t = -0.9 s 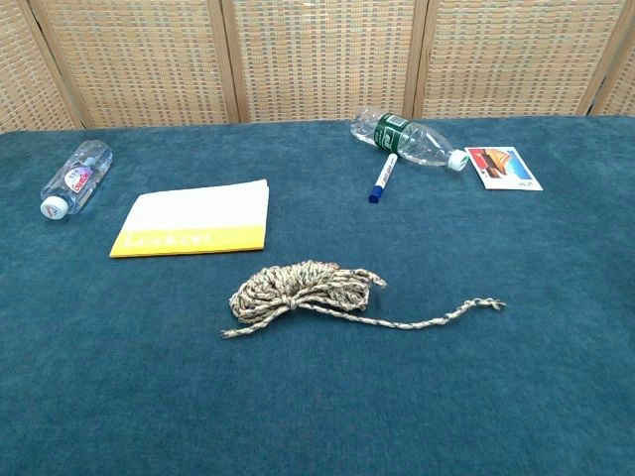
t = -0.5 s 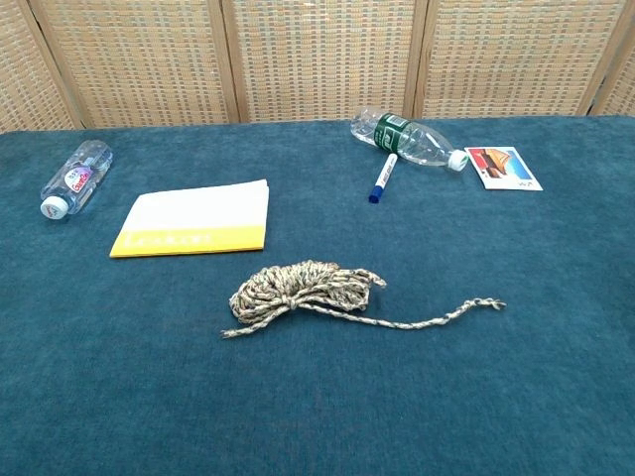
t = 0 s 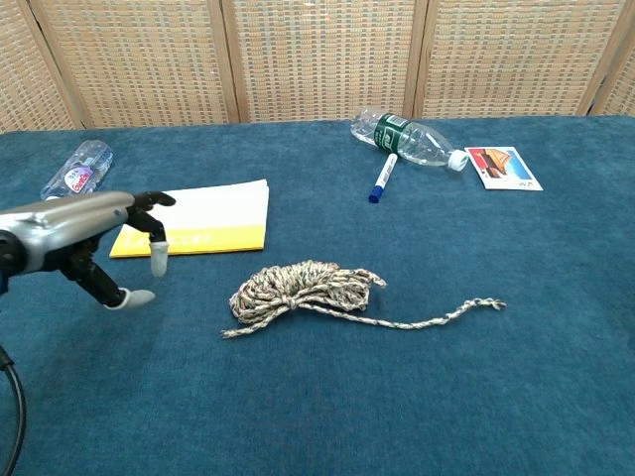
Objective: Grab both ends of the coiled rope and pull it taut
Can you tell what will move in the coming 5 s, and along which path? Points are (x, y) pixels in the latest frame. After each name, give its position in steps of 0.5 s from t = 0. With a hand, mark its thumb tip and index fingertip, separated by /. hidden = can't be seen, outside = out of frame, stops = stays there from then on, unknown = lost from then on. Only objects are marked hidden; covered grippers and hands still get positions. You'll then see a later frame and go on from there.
coiled speckled beige rope: (314, 292) (314, 292) (314, 292) (314, 292) (315, 292) (316, 292) (315, 292) (309, 294) (301, 298) stops
left robot hand: (152, 296)/(159, 274) (201, 320)/(205, 306) (217, 332)/(221, 320) (225, 337)/(229, 325) (229, 340)/(231, 328) (230, 338)/(231, 330) (226, 329)/(227, 323) (213, 306)/(215, 303) (208, 288)/(210, 285) (215, 284)/(217, 280) (225, 285)/(227, 281)
right robot hand: outside outside outside outside outside outside outside outside (633, 319)/(568, 251) (585, 329)/(524, 263) (503, 342)/(456, 286)

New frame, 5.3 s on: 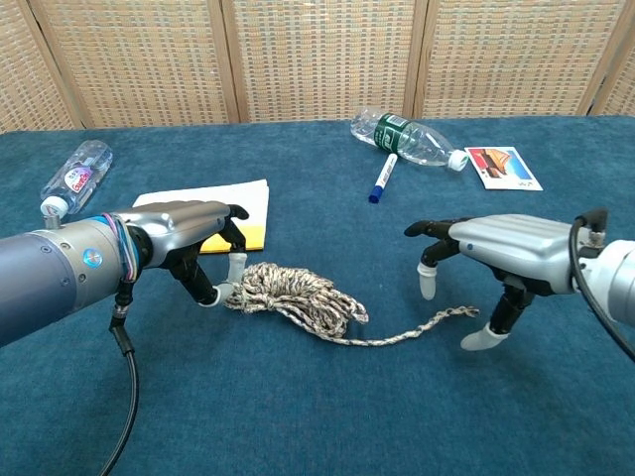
coiled speckled beige rope: (300, 299) (300, 299) (301, 300) (302, 300) (302, 300) (302, 300) (302, 300) (304, 300) (308, 296) (313, 288) (319, 292)
left robot hand: (231, 287)/(233, 283) (237, 291)/(239, 287) (238, 292)/(240, 289) (238, 294)/(240, 290) (238, 295)/(240, 291) (238, 296)/(240, 292) (237, 297)/(239, 293) (233, 296)/(235, 292) (215, 290)/(217, 286) (175, 273)/(178, 269) (124, 252)/(126, 248)
right robot hand: (463, 344)/(429, 297) (430, 340)/(411, 312) (439, 349)/(421, 329) (453, 362)/(434, 342) (442, 353)/(427, 337) (436, 354)/(427, 341) (434, 350)/(432, 342) (437, 340)/(438, 334) (460, 320)/(461, 314) (513, 291)/(515, 285) (566, 274)/(568, 268)

